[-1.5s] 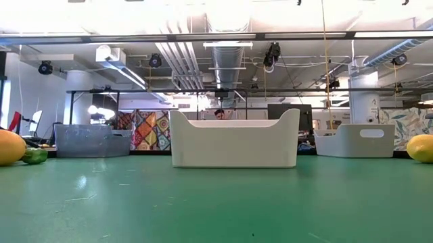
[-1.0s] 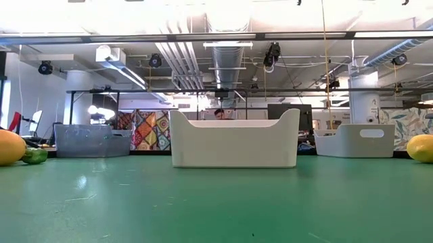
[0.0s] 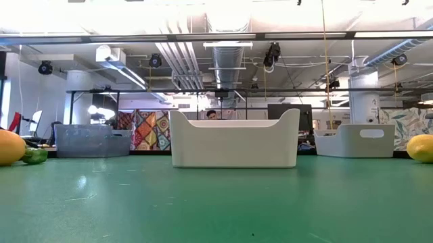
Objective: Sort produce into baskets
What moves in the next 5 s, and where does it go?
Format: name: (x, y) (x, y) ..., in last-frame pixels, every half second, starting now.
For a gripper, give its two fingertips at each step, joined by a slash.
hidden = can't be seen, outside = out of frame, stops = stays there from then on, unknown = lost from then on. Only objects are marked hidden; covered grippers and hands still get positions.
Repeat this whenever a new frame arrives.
robot's left gripper: outside (33, 75)/(21, 70) (245, 92)/(249, 92) (243, 140)/(247, 141) (231, 123)/(242, 126) (165, 30)/(170, 11) outside outside outside outside outside

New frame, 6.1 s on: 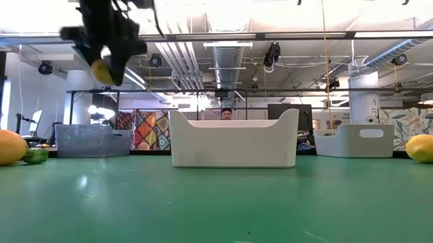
orange: (104, 72) (110, 107) (110, 130) (105, 142) (103, 144) stops
robot's left gripper: (102, 80)/(118, 86) (99, 120)/(114, 124) (100, 139)/(114, 144) (98, 140)/(114, 147) (105, 108)/(123, 112) (110, 81)/(122, 72) (28, 95)/(36, 88) outside outside outside outside
robot's right gripper: outside (323, 57)/(311, 46) (317, 47)/(308, 38) (317, 29)/(309, 24) (317, 37)/(311, 31) (297, 37)/(291, 29) (255, 46)/(251, 41) (255, 58)/(249, 52) (256, 62)/(250, 56) (257, 64)/(252, 57) (258, 65)/(253, 59)

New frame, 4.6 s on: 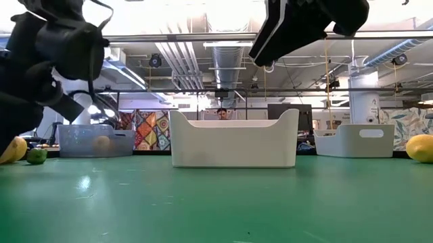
orange: (1, 147) (18, 142) (112, 95) (117, 116) (118, 134) (117, 144) (116, 144) (116, 144) (116, 144) (116, 144) hidden
robot's left gripper: outside (13, 152)/(5, 159) (118, 96)/(127, 104) (114, 120)/(128, 125) (110, 123)/(127, 128) (113, 118)/(132, 124) (140, 89)/(156, 87) (35, 110)/(39, 112) (32, 119)/(21, 129) (25, 133)/outside (5, 148)/outside
robot's right gripper: (257, 64)/(252, 58) (259, 67)/(254, 60) (260, 75)/(254, 67) (299, 121)/(289, 109) (307, 131)/(296, 118) (307, 128)/(296, 116) (288, 87)/(280, 80) (277, 72)/(270, 68) (283, 60)/(275, 59) (301, 72)/(289, 70) (317, 103)/(305, 96)

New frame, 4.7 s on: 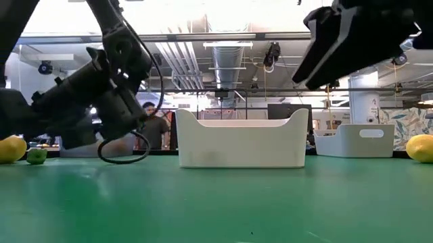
yellow lemon: (9, 148) (6, 148) (29, 137) (69, 119) (109, 100) (120, 105) (113, 125) (113, 122) (91, 137) (87, 142) (83, 146)
green cucumber: (37, 156) (37, 156) (40, 156) (46, 156) (52, 157) stops
robot's left gripper: (20, 139)/outside outside outside (47, 134)/(33, 136) (128, 86)/(134, 87) (113, 112)/(123, 115) (105, 128)/(116, 132) (106, 125)/(117, 128) (86, 135)/(96, 140) (84, 134)/(98, 141) (81, 122)/(97, 130)
robot's right gripper: (309, 87)/(296, 82) (321, 107)/(308, 100) (321, 107)/(308, 99) (321, 105)/(308, 97) (310, 102)/(299, 95) (323, 100)/(309, 94) (341, 106)/(325, 100) stops

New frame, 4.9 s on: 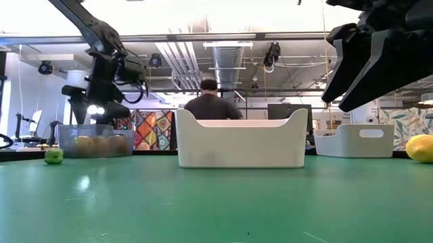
yellow lemon: (424, 148) (424, 148) (424, 148) (424, 148) (424, 148) (425, 148) (411, 143) (322, 111) (218, 109) (181, 140) (173, 146)
robot's left gripper: (81, 126)/(97, 135) (107, 90)/(125, 88) (142, 16)/outside outside outside outside outside (159, 12)/(169, 7) (129, 83)/(137, 86) (122, 127)/(127, 128) (127, 124)/(137, 127)
robot's right gripper: (342, 107)/(326, 101) (347, 77)/(332, 72) (368, 69)/(355, 67) (390, 93)/(383, 85) outside/(415, 118) outside/(419, 142) outside/(426, 151) (330, 109)/(319, 103) (209, 118)/(216, 118) (176, 150)/(186, 149) (179, 136)/(189, 136)

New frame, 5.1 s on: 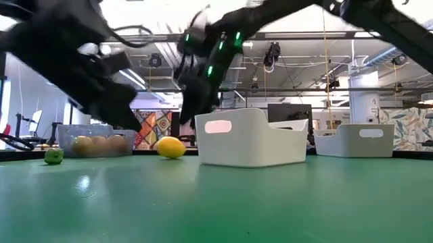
yellow lemon: (171, 147) (170, 148) (166, 148) (160, 148) (94, 145) (31, 146) hidden hidden hidden (1, 143) (98, 83)
robot's left gripper: (129, 125)/(139, 130) (169, 119)/(173, 121) (169, 145)/(164, 146) (164, 154)/(159, 155) (161, 150)/(154, 151) (121, 140)/(118, 139) (44, 136)/(25, 134) outside outside outside (105, 94)/(99, 99)
robot's right gripper: (183, 124)/(192, 126) (234, 86)/(237, 92) (295, 104)/(299, 112) (295, 102)/(301, 109) (292, 100)/(298, 107) (288, 97)/(294, 104) (276, 89)/(281, 95) (279, 95)/(283, 99) (284, 105)/(289, 108) (286, 106)/(289, 109) (283, 104)/(286, 107)

